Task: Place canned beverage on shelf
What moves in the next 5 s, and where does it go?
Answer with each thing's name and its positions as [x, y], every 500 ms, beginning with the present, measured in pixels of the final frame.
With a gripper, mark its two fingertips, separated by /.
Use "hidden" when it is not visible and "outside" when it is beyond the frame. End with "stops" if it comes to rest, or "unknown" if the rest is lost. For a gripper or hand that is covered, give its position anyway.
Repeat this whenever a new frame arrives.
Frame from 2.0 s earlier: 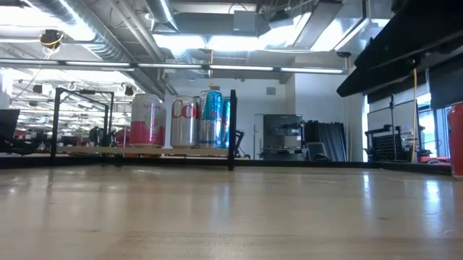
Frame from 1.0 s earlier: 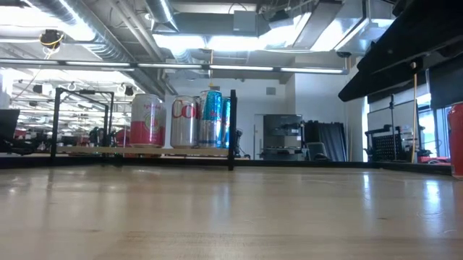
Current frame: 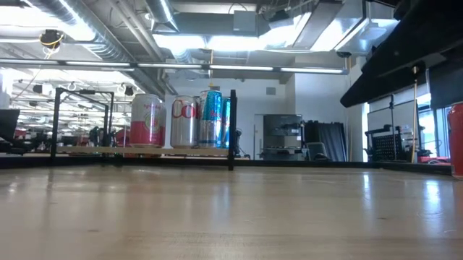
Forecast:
red Fanta can: hidden hidden [32, 108] [25, 110] [24, 110] [24, 110] [21, 109] [20, 107] [29, 108] [38, 108] [43, 108]
robot's left gripper: outside [14, 89]/[31, 79] [28, 87]/[44, 68] [35, 47]/[2, 14] [29, 36]/outside [84, 36]/outside [60, 64]/outside [49, 87]/outside [46, 92]/[63, 75] [35, 91]/[44, 69] [45, 53]/[22, 14]
robot's right gripper: [366, 71]/[346, 101] [368, 71]/[347, 102] [367, 69]/[347, 101] [367, 78]/[347, 107] stops

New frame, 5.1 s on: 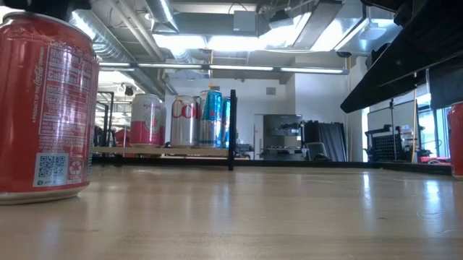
red Fanta can: [43, 108] [43, 108] [43, 108] [43, 108] [49, 106] [100, 113] [145, 79] [144, 114] [141, 128] [136, 127] [135, 126]
robot's left gripper: [48, 52]/[15, 10] [73, 13]/outside [20, 55]/outside [16, 84]/outside [66, 115]/outside [127, 131]/[112, 116] [159, 73]/[173, 49] [142, 120]/[161, 113] [135, 144]/[161, 136] [133, 110]/[153, 91] [137, 79]/[132, 57]
robot's right gripper: [367, 80]/[346, 107] [368, 80]/[347, 107] [369, 105]/[347, 123] [329, 101]/[320, 114] [322, 104]/[315, 114] stops

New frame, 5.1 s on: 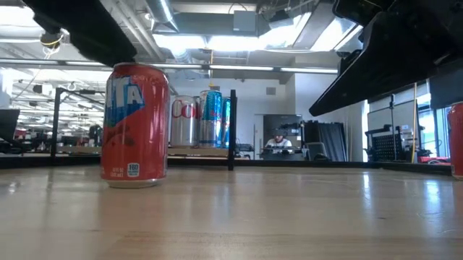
red Fanta can: [135, 126] [131, 100] [127, 75] [110, 55] [108, 74] [122, 101] [123, 117] [122, 122] stops
robot's left gripper: [142, 74]/[136, 56] [159, 107]/[143, 96] [148, 78]/[149, 68] [117, 36]/[131, 36] [105, 59]/[122, 59] [123, 94]/[139, 94] [122, 115]/[137, 116] [123, 114]/[140, 114] [127, 89]/[147, 84] [164, 60]/[172, 39] [188, 21]/outside
robot's right gripper: [320, 105]/[313, 111] [319, 106]/[313, 112] [321, 107]/[313, 113] [316, 91]/[309, 96] [293, 92]/[294, 91] [280, 114]/[286, 107] [275, 119]/[282, 112] [276, 119]/[282, 114] [275, 118]/[281, 113] [295, 106]/[295, 107] [369, 67]/[382, 75]

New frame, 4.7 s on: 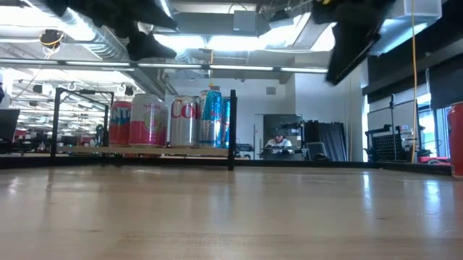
red Fanta can: [462, 141] [462, 141] [462, 141] [446, 137] [409, 127] [371, 116] [344, 116] [336, 119] [334, 124] [331, 128] [331, 128]
robot's left gripper: [175, 56]/[176, 30] [187, 14]/outside [185, 7]/outside [181, 0]/outside stops
robot's right gripper: [326, 81]/[330, 85] [396, 78]/[414, 78] [449, 105]/[462, 94] outside outside [365, 94]/[364, 106] [335, 86]/[314, 92] [338, 107]/[298, 107] [323, 27]/[291, 52] [341, 17]/[319, 41] [314, 55]/[314, 79]

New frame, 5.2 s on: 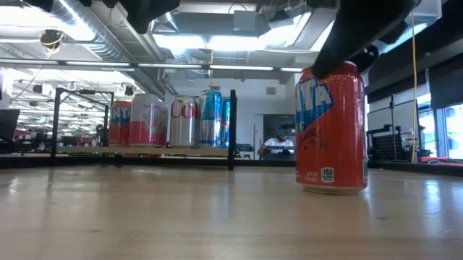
red Fanta can: [331, 128] [320, 119] [274, 93] [271, 125] [272, 126] [272, 126] [272, 126] [272, 126] [262, 98] [194, 46] [129, 55]
robot's left gripper: [180, 2]/outside [180, 2]/outside [180, 2]/outside outside [201, 28]/outside [250, 38]/outside [253, 56]/[297, 24] [261, 92]/[305, 71] [270, 103]/[303, 90] outside [126, 44]/[142, 38]
robot's right gripper: [318, 70]/[318, 93] [323, 75]/[311, 88] [286, 39]/[262, 62] [295, 80]/[257, 99] [373, 20]/[319, 57] [434, 47]/[360, 84] outside/[402, 79] outside/[396, 98] outside/[394, 98] outside/[387, 100] [386, 90]/[361, 100]

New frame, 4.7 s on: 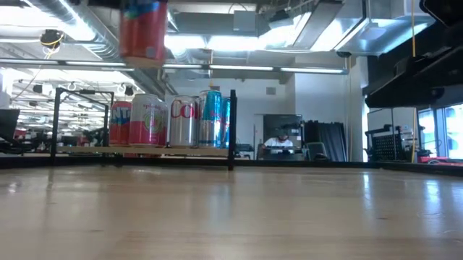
red Fanta can: [143, 22] [116, 84] [108, 104] [104, 113] [104, 119] [108, 120] [112, 120] stops
robot's left gripper: [153, 6]/outside [114, 75]/[131, 74] [100, 92]/[120, 96] [98, 97]/[119, 102] [102, 103]/[122, 108] [102, 106]/[124, 108] [104, 108]/[127, 110] [105, 108]/[133, 106] [102, 106]/[135, 107] [109, 89]/[140, 92] [126, 71]/[156, 73]
robot's right gripper: [425, 79]/[374, 102] [354, 112]/[345, 112] [321, 136]/[325, 125] [308, 139]/[317, 126] [307, 145]/[314, 133] [307, 146]/[313, 135] [307, 146]/[313, 135] [307, 146]/[313, 135] [307, 146]/[313, 135] [307, 146]/[313, 135] [302, 139]/[309, 131]

